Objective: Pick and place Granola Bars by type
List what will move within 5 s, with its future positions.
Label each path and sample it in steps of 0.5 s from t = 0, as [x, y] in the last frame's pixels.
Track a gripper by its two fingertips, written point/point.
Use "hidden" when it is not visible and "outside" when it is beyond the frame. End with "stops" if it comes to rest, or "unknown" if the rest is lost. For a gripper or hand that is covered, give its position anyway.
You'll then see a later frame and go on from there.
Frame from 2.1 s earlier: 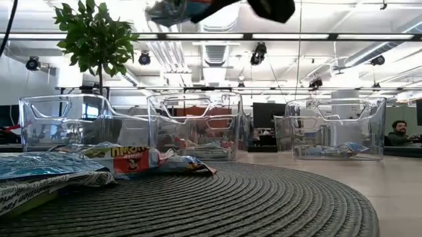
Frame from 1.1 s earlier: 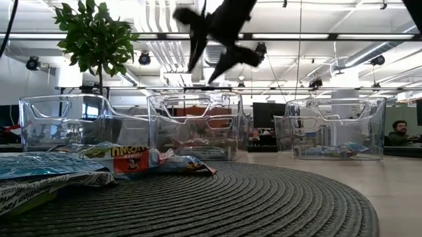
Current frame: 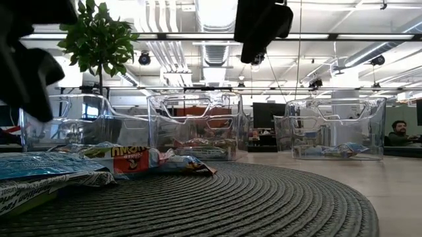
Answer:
Quaker Chewy granola bar: [111, 162] [111, 162] [111, 162] [112, 148] [118, 79] [171, 46] [195, 87] [199, 92] [197, 125] [196, 143] [197, 143]
blue and orange granola bar: [150, 164] [150, 164] [150, 164] [152, 164] [152, 164] [152, 164] [152, 164] [152, 164] [152, 164] [152, 164] [150, 151]
robot's left gripper: [40, 105]/[16, 89] [42, 134]/[5, 129] [57, 157]/[28, 158] [53, 168]/[32, 171] [88, 56]/[86, 41] [182, 50]/[187, 42] [189, 88]/[195, 81] [188, 82]/[196, 73] [189, 76]/[200, 60] outside outside
robot's right gripper: [242, 41]/[247, 60] [244, 43]/[248, 62] [245, 47]/[248, 65] [248, 44]/[251, 62] [223, 13]/[241, 27] outside outside outside outside [231, 29]/[236, 50] [172, 119]/[188, 123]

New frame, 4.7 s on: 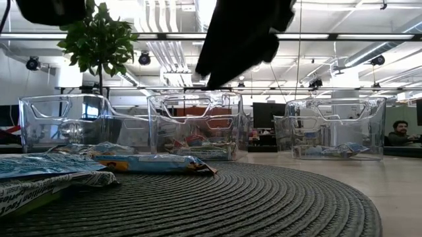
blue and orange granola bar: [152, 164] [148, 142] [145, 119] [134, 78] [108, 60] [94, 119] [89, 146] stops
robot's left gripper: outside outside outside outside outside outside outside outside outside [20, 18]/outside [7, 97]/[69, 60]
robot's right gripper: [201, 73]/[211, 85] [161, 145]/[176, 141] [176, 168]/[185, 165] [149, 73]/[155, 79] [114, 52]/[119, 61] [94, 35]/[108, 61] [180, 9]/[190, 30] [251, 10]/[268, 25] [341, 3]/[361, 16] outside outside

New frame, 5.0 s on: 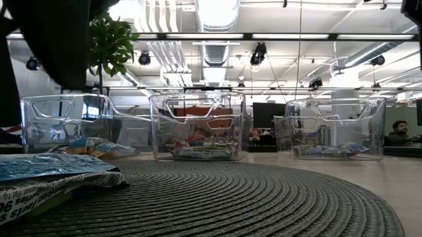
blue, white and green granola bar: [50, 182] [50, 182] [69, 186] [87, 190] [103, 193] [110, 193] [113, 191] [113, 187] [110, 185] [94, 188] [91, 189]
robot's left gripper: [7, 97]/[69, 60] [41, 124]/[96, 103] [48, 143]/[104, 122] [36, 168]/[90, 153] [64, 167]/[117, 149] [187, 46]/outside [144, 78]/[169, 33] [108, 58]/[67, 5] [79, 146]/[35, 149] [63, 191]/[17, 214] [73, 209]/[61, 225]
robot's right gripper: outside outside outside outside outside outside outside outside outside outside [420, 92]/[416, 89]

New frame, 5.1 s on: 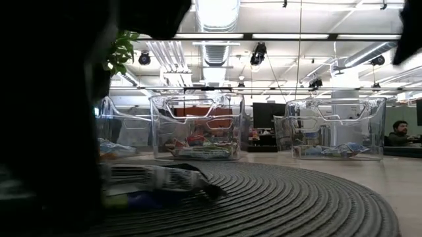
blue, white and green granola bar: [92, 189] [290, 1] [296, 55] [314, 107] [328, 149] stops
robot's left gripper: [90, 203]/[88, 211] [291, 1]/outside [296, 53]/[300, 47] [293, 86]/[300, 75] [299, 44]/[307, 24] outside outside outside outside outside outside
robot's right gripper: [397, 65]/[397, 69] outside/[357, 5] outside outside outside/[342, 5] outside outside outside outside outside/[343, 14] [351, 1]/[339, 27]

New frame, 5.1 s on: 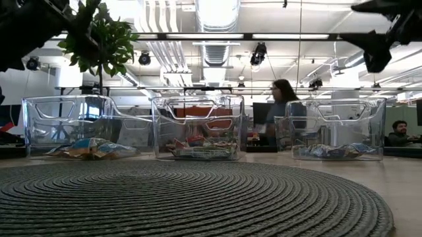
robot's left gripper: outside [107, 10]/outside [99, 3]/outside outside outside outside outside outside stops
robot's right gripper: [349, 10]/[338, 35] [340, 47]/[334, 68] [340, 47]/[334, 68] [337, 46]/[332, 66] [329, 52]/[328, 71] [327, 56]/[327, 73] stops

